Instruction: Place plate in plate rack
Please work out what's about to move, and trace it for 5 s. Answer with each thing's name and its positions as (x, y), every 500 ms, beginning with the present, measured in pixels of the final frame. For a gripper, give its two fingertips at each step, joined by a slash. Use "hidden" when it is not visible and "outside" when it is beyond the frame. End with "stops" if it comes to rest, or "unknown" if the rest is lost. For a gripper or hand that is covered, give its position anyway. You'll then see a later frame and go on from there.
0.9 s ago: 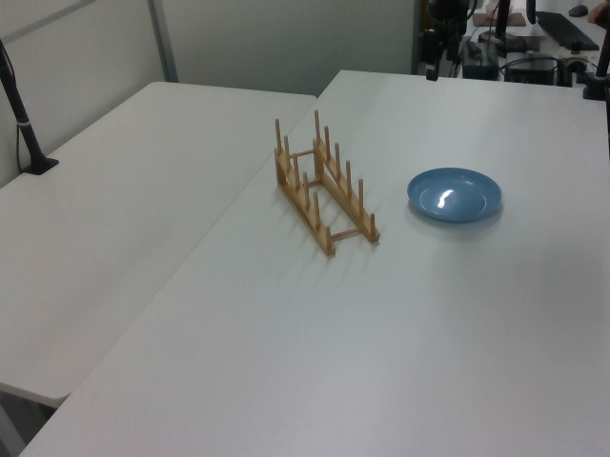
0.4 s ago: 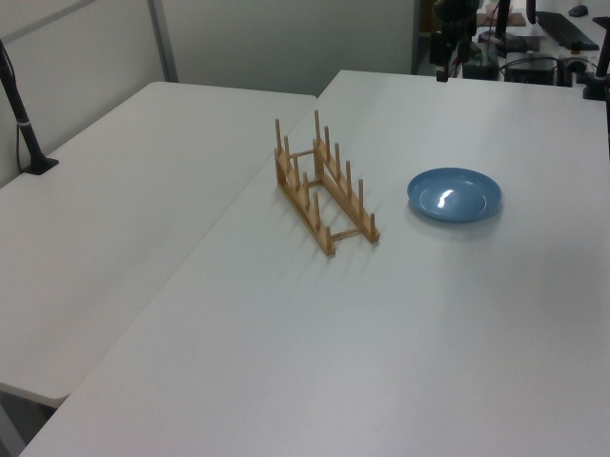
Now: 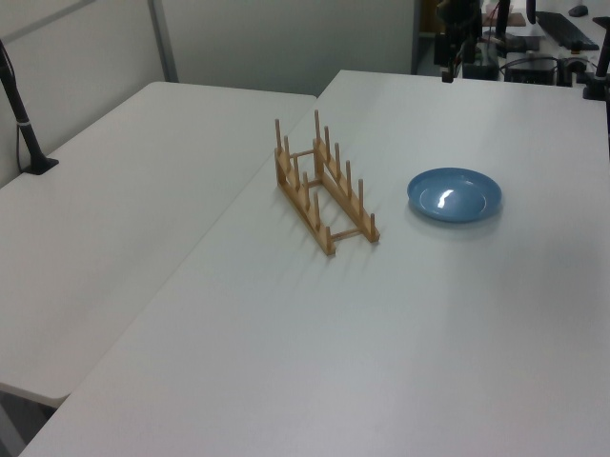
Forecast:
blue plate: (455, 195) (455, 195) (455, 195) (455, 195) (455, 195) (455, 195) (455, 195) (452, 195) (452, 196) (437, 197) (436, 192)
gripper: (469, 65)/(448, 83) (469, 66)/(450, 84) (452, 68)/(435, 87) (455, 83)/(438, 101) (461, 111)/(446, 126) (458, 141)/(450, 153) (450, 157)/(444, 167) (446, 167)/(443, 174) (441, 173)/(440, 178) (441, 176)/(441, 177) (438, 168)/(438, 169)

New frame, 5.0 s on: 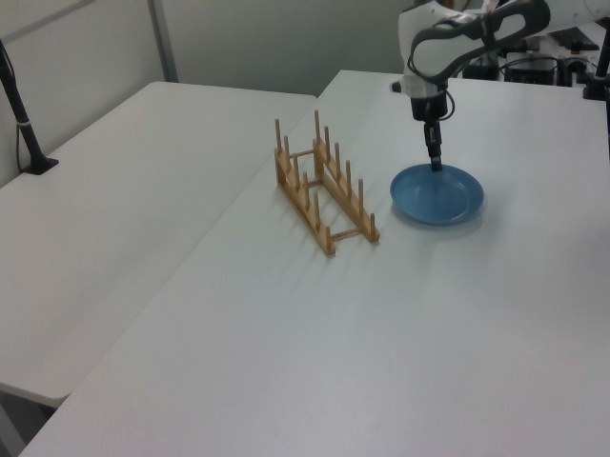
blue plate: (437, 194) (425, 148) (369, 101) (342, 97) (324, 96) (316, 107) (320, 127) (327, 151) (323, 153) stops
gripper: (439, 170)/(439, 171) (425, 119)/(425, 120) (375, 60)/(374, 62) (350, 57)/(349, 58) (343, 50)/(343, 52) (334, 62)/(334, 64) (336, 82)/(335, 84) (340, 106)/(340, 112) (342, 96)/(330, 125) (353, 122)/(329, 150) (430, 118)/(415, 140)

